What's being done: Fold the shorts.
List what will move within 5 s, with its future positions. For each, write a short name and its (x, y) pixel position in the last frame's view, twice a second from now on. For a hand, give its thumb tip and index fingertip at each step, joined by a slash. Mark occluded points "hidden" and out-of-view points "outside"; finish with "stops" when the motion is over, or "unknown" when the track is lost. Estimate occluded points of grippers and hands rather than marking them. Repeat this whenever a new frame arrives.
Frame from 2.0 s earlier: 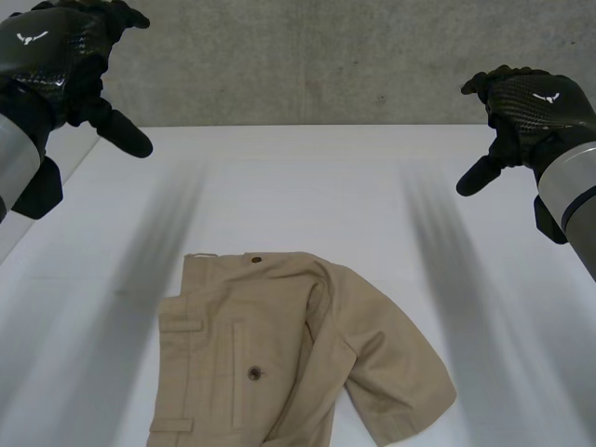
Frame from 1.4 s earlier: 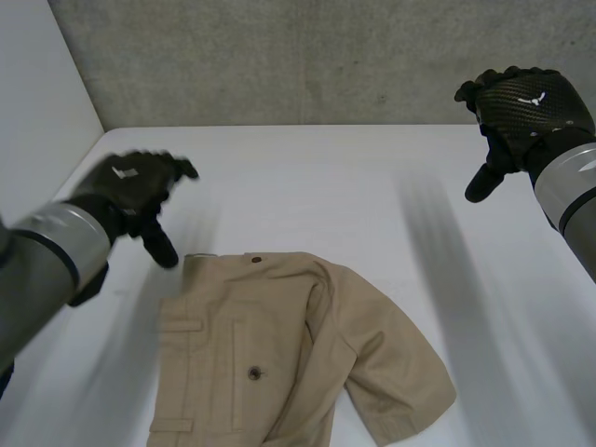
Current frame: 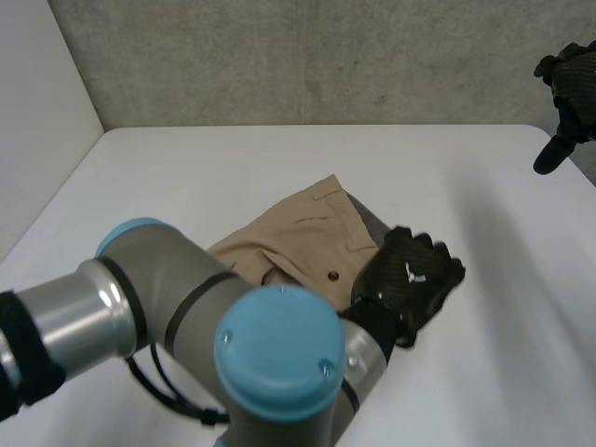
khaki shorts: (307, 282) (307, 282) (307, 282) (306, 262) (304, 229) (300, 213) (287, 270) (287, 270) (287, 270) (302, 249) (314, 268)
left robot hand: (406, 344)/(462, 274) (255, 282)/(278, 201) (195, 288)/(205, 219) (192, 284)/(203, 235) (188, 246)/(197, 208) (185, 236)/(195, 202) (183, 343)/(208, 281) (177, 389)/(204, 319) (178, 372)/(194, 341) (164, 301)/(181, 272) (184, 265)/(197, 241)
right robot hand: (539, 170)/(536, 74) (445, 247)/(415, 167) (369, 264)/(338, 203) (357, 235)/(334, 190) (378, 202)/(359, 169) (400, 200)/(384, 176) (423, 319)/(407, 296) (421, 316)/(408, 294) (421, 314)/(409, 293) (441, 278)/(424, 256) (450, 255)/(434, 227)

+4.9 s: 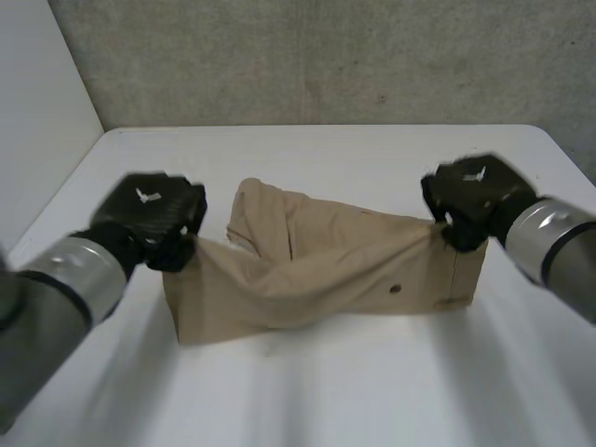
khaki shorts: (312, 263) (321, 289) (321, 273) (321, 188) (265, 65) (298, 233) (299, 256) (300, 279) (299, 288) stops
left robot hand: (182, 261)/(196, 237) (194, 281)/(205, 258) (198, 258)/(208, 236) (189, 140)/(197, 116) (132, 39)/(140, 17) (192, 317)/(204, 288) (203, 284)/(219, 250) (214, 251)/(235, 212) (210, 234)/(233, 192) (196, 228)/(219, 182) (185, 231)/(208, 180)
right robot hand: (449, 238)/(437, 216) (455, 320)/(423, 269) (464, 327)/(422, 277) (463, 140)/(445, 110) (441, 91)/(422, 56) (423, 285)/(398, 250) (438, 313)/(411, 277) (453, 342)/(424, 303) (459, 353)/(429, 314) stops

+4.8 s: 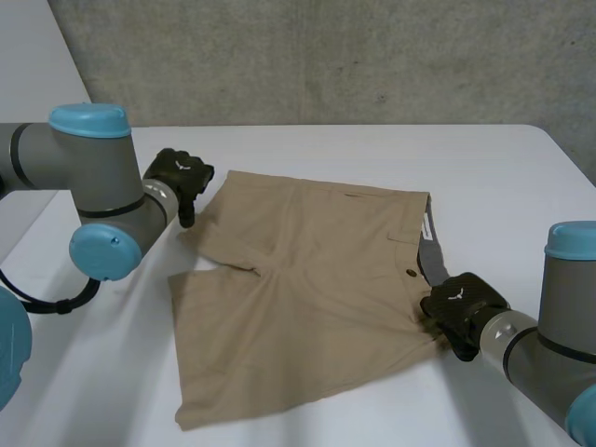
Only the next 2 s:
left robot hand: (187, 224)/(210, 176) (181, 241)/(205, 187) (174, 257)/(199, 197) (189, 363)/(211, 297) (215, 420)/(230, 363)
right robot hand: (459, 352)/(429, 313) (459, 349)/(429, 310) (459, 345)/(429, 306) (455, 333)/(431, 298) (452, 329)/(431, 297)

